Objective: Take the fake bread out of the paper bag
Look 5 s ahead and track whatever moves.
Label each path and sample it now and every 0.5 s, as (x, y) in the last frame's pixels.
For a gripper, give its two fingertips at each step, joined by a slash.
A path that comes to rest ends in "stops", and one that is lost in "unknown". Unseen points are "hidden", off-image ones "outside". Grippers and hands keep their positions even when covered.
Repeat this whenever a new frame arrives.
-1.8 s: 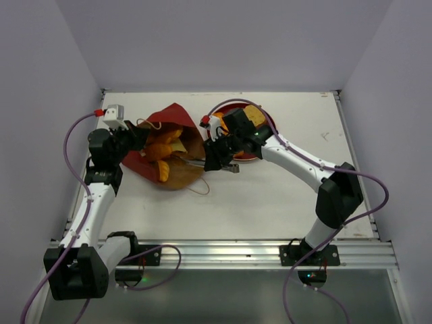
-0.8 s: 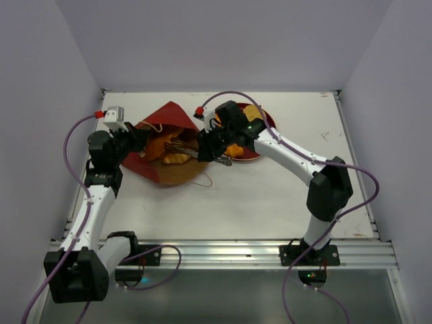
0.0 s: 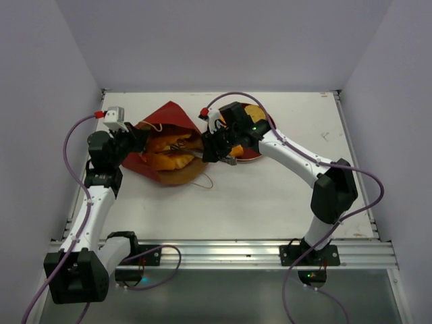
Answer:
metal tongs: (203, 155) (203, 157) (205, 164) (210, 168) (211, 169) (211, 170) (211, 169) (213, 163) (220, 162) (254, 153) (275, 128)
small oval bread: (179, 161) (180, 166) (180, 167) (181, 167) (182, 167) (181, 167) (182, 167) (185, 165) (189, 162) (208, 142) (244, 114)
robot's right gripper: (203, 160)/(210, 154) (203, 162)/(208, 156) (203, 174)/(208, 168) (213, 170)/(217, 162) (215, 172)/(218, 163) (214, 175)/(217, 166) (215, 174)/(217, 167) (215, 167)/(218, 161) (219, 167)/(221, 161) (255, 159)/(258, 153) (274, 133)/(278, 130)

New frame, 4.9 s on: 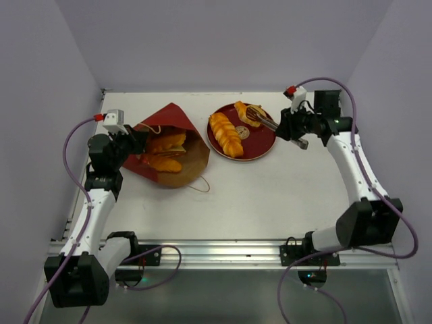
metal tongs: (277, 128) (265, 124) (265, 124) (264, 118) (234, 160) (211, 168) (207, 164) (208, 160) (209, 159) (208, 158) (204, 152)
small oval bread: (245, 113) (240, 116) (241, 121) stops
robot's right gripper: (275, 133)/(280, 130) (262, 128)/(267, 127) (260, 128)/(267, 125) (261, 121)/(268, 117) (236, 172)/(237, 163) (208, 174)/(213, 171) (206, 160)/(212, 160) (207, 162)/(214, 163) (208, 163)/(214, 164) (207, 164)/(214, 165) (202, 154)/(208, 156)

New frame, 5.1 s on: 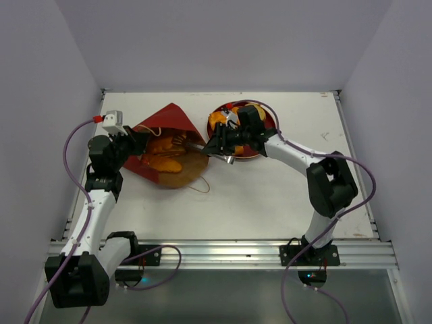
metal tongs: (203, 150) (212, 149) (225, 156) (235, 158) (260, 154) (286, 141) (288, 133) (283, 130) (280, 137) (277, 142) (277, 144)
long wavy orange bread: (165, 143) (167, 145) (174, 146) (179, 146) (202, 139) (251, 112) (264, 104) (259, 99) (256, 106) (255, 113) (255, 116)
robot's left gripper: (147, 133)/(148, 133) (147, 133)/(148, 133) (147, 133)/(147, 133) (146, 128)/(146, 128) (145, 123)/(146, 123) (145, 126)/(146, 126) (145, 131)/(145, 131) stops
robot's right gripper: (202, 153)/(207, 155) (211, 151)/(214, 153) (226, 160)/(229, 158) (234, 170)/(236, 166) (270, 152)/(271, 146) (287, 142)/(290, 142) (287, 133)/(287, 137) (279, 129)/(278, 134) (276, 139)/(275, 143) (274, 144)/(274, 149) (273, 145)/(272, 153)

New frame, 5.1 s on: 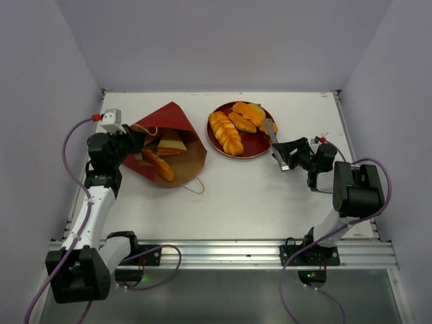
metal tongs: (277, 144) (275, 144) (273, 152) (262, 158) (249, 165) (233, 173) (202, 183) (195, 176) (191, 177) (197, 175) (229, 167)
striped baguette: (157, 164) (157, 164) (157, 164) (157, 165) (157, 165) (157, 166) (157, 166) (157, 167) (158, 167) (161, 164) (178, 151)
robot's right gripper: (273, 144)/(272, 153) (271, 145)/(271, 154) (269, 151)/(270, 160) (264, 155)/(266, 162) (254, 153)/(257, 153) (238, 183)/(240, 176) (205, 190)/(207, 182) (196, 181)/(202, 174) (192, 183)/(198, 177) (200, 177)/(203, 174) (229, 171)/(231, 166)

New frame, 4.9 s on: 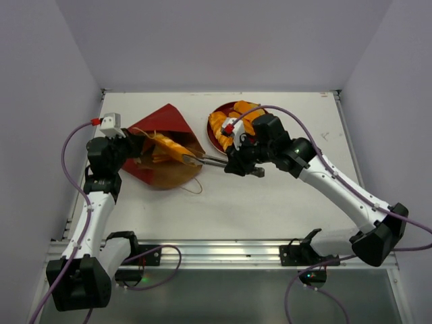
metal tongs: (223, 165) (253, 175) (270, 162) (276, 152) (277, 149) (274, 151) (274, 150) (272, 150) (272, 142) (268, 147) (270, 149)
striped baguette: (175, 149) (190, 159) (211, 133) (231, 126) (238, 127) (233, 130) (233, 131) (231, 131) (227, 121) (226, 131) (232, 127)
robot's right gripper: (225, 169)/(228, 165) (256, 181)/(257, 175) (272, 170)/(275, 164) (276, 150)/(281, 147) (272, 154)/(276, 151) (274, 156)/(277, 153) (273, 156)/(279, 151) (273, 155)/(276, 152) (273, 143)/(276, 139) (271, 150)/(273, 145) (275, 148)/(278, 143)

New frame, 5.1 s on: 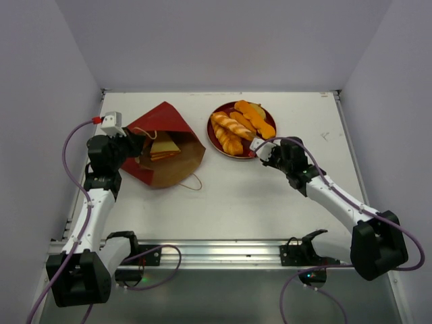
metal tongs: (270, 150) (269, 154) (269, 158) (264, 157) (250, 161) (217, 167) (187, 163) (184, 162) (183, 162) (199, 165) (213, 173)
triangular sandwich: (164, 146) (164, 146) (164, 146) (164, 146) (164, 146) (164, 146) (164, 146) (164, 147) (162, 148) (164, 157) (173, 173)
robot's right gripper: (275, 154)/(277, 149) (274, 158)/(277, 152) (271, 167)/(275, 157) (266, 160)/(272, 150) (251, 167)/(254, 158) (213, 168)/(214, 159) (197, 160)/(198, 151) (195, 161)/(195, 151) (194, 158)/(195, 156) (208, 162)/(208, 159) (229, 173)/(229, 169)

